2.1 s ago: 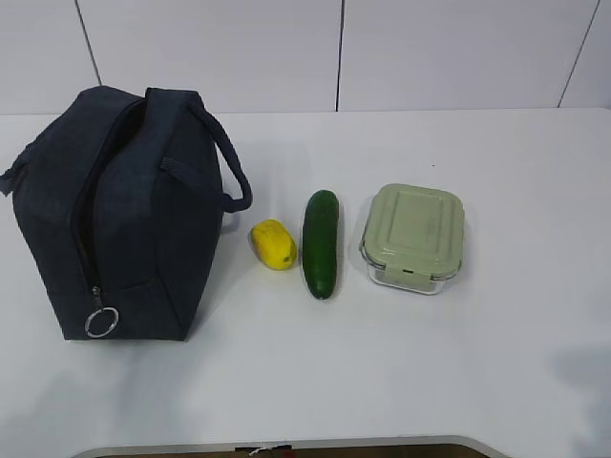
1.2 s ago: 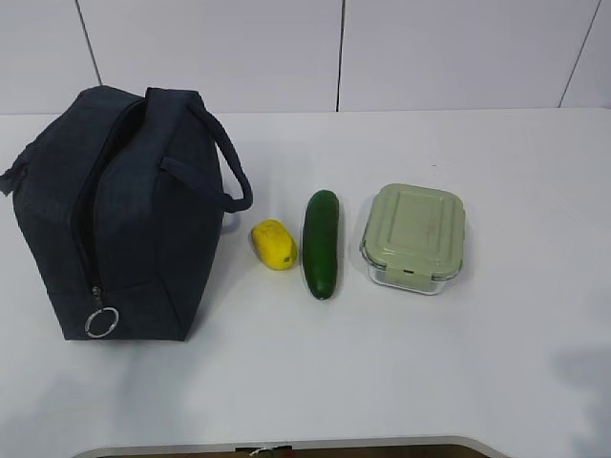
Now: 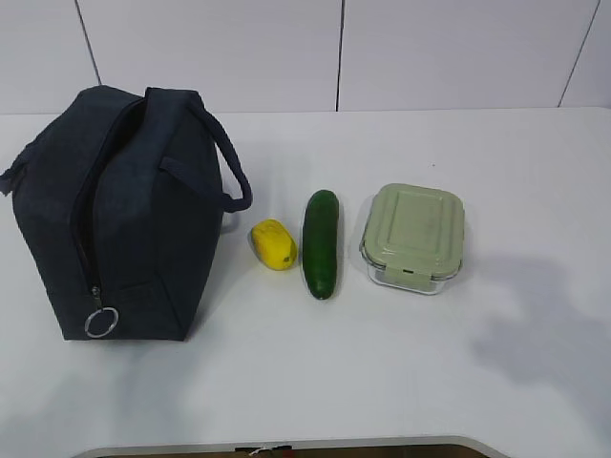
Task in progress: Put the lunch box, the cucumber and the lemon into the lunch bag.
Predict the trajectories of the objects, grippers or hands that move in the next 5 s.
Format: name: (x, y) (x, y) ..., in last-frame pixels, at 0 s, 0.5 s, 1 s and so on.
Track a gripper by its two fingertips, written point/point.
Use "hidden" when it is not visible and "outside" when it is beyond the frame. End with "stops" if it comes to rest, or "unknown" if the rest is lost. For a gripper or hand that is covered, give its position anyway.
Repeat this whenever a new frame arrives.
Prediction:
robot's right gripper: outside (583, 328)/outside (504, 252)/(553, 265) (437, 214)/(475, 233) (499, 159)/(518, 194) (517, 173)/(536, 206) (518, 169)/(537, 202) (502, 208)/(522, 240) (488, 214)/(506, 246) (459, 222)/(476, 253) (437, 223)/(455, 252)

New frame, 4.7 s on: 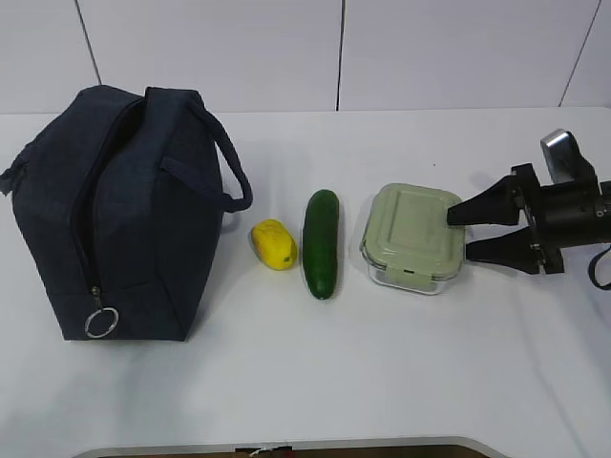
green-lidded lunch box: (413, 238) (413, 238) (408, 237) (401, 237) (396, 237) (396, 240) (395, 242) (393, 246) (393, 246) (394, 237) (402, 227)
robot's right gripper: (447, 221)/(464, 251) (432, 218)/(450, 249) (420, 219)/(439, 249) (416, 222)/(435, 252) (416, 225)/(430, 247) (415, 226)/(429, 248) (415, 227)/(428, 248) (413, 231)/(424, 252) (412, 232)/(424, 253) (414, 223)/(425, 243) (420, 212)/(433, 232)

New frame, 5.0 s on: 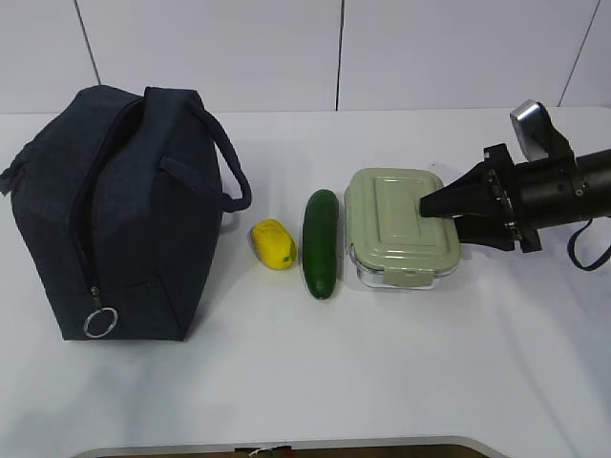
navy lunch bag: (120, 214) (120, 214) (120, 214) (120, 214) (120, 214) (120, 214) (119, 214) (114, 209) (94, 183) (97, 178) (112, 192)
green-lidded lunch box: (402, 227) (410, 214) (377, 207) (342, 176) (309, 126) (283, 110) (257, 94) (230, 86) (204, 113) (165, 145) (136, 171)
robot's left gripper: outside outside outside outside outside outside (28, 134)/(53, 129) (63, 152)/(68, 151) (68, 105)/(69, 104) (84, 76)/(85, 76) (103, 97)/(103, 97)
robot's right gripper: (420, 212)/(433, 232) (430, 196)/(444, 216) (396, 192)/(414, 207) (349, 154)/(373, 166) (323, 101)/(349, 115) (291, 85)/(318, 102) (268, 54)/(294, 76) (248, 50)/(273, 77) (212, 82)/(239, 107) (170, 133)/(197, 156) (149, 143)/(174, 166)

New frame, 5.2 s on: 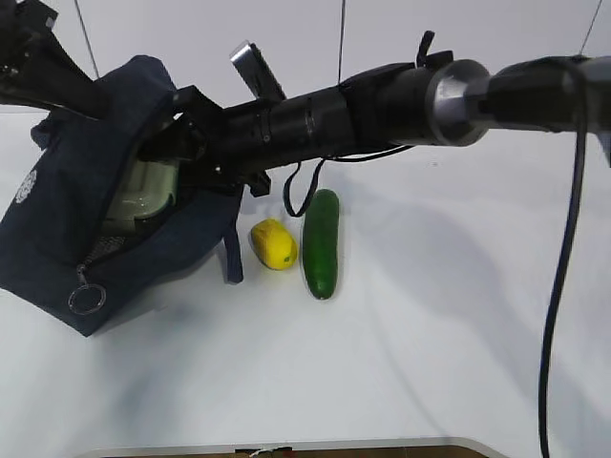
navy lunch bag: (113, 198) (110, 205) (110, 208) stops
green-lidded lunch box: (134, 177) (128, 201) (126, 210) (124, 217) (120, 227) (119, 229) stops
robot's left gripper: (111, 112)/(111, 112) (125, 142)/(126, 141) (126, 140)/(127, 140) (127, 147)/(128, 147) (127, 149)/(127, 149) (125, 151)/(126, 151) (102, 147)/(102, 146) stops
robot's right gripper: (140, 154)/(165, 175) (144, 190)/(167, 209) (145, 198)/(170, 215) (138, 205)/(164, 224) (131, 206)/(166, 235) (119, 204)/(154, 233) (148, 201)/(192, 216) (197, 122)/(251, 123) (313, 165)/(363, 144) (321, 200)/(373, 185) (296, 213)/(345, 205)

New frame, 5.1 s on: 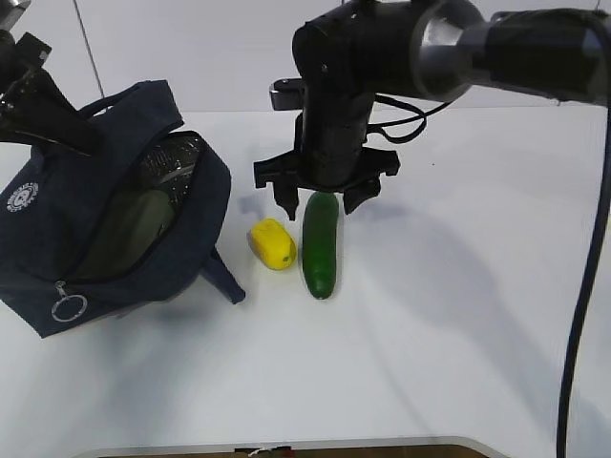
green cucumber: (321, 243) (321, 243) (321, 243) (321, 243) (322, 241) (302, 220) (246, 196) (194, 190) (155, 166) (145, 183) (144, 209)
robot's right gripper: (293, 214)/(341, 207) (294, 234)/(340, 226) (294, 241)/(341, 235) (294, 241)/(340, 235) (304, 240)/(332, 236) (305, 206)/(333, 202) (221, 197)/(252, 197) (156, 194)/(188, 199) (127, 142)/(158, 153) (117, 158)/(148, 171) (106, 159)/(154, 180)

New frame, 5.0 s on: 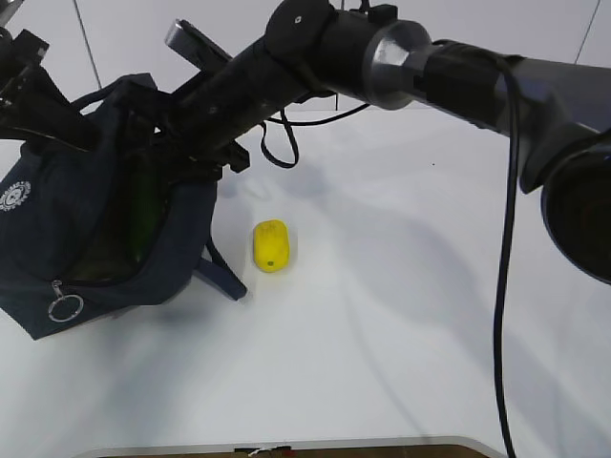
yellow lemon: (270, 246) (270, 246) (270, 246) (270, 246) (270, 246) (271, 246) (275, 244) (256, 230) (208, 202) (147, 171) (125, 170)
robot's left gripper: (102, 146)/(102, 146) (100, 149)/(101, 149) (100, 147)/(101, 147) (100, 147)/(101, 147) (100, 147)/(100, 147) (99, 148)/(100, 147) (99, 149)/(99, 148) (85, 159)/(86, 159) (63, 154)/(63, 154) (68, 144)/(68, 144) (68, 146)/(69, 146)
robot's right gripper: (106, 158)/(155, 178) (137, 187)/(180, 197) (221, 174)/(264, 172) (254, 199)/(296, 194) (246, 226)/(293, 221) (250, 239)/(297, 232) (253, 247)/(296, 240) (260, 246)/(288, 241) (187, 175)/(217, 178) (129, 164)/(160, 172) (93, 166)/(144, 182)

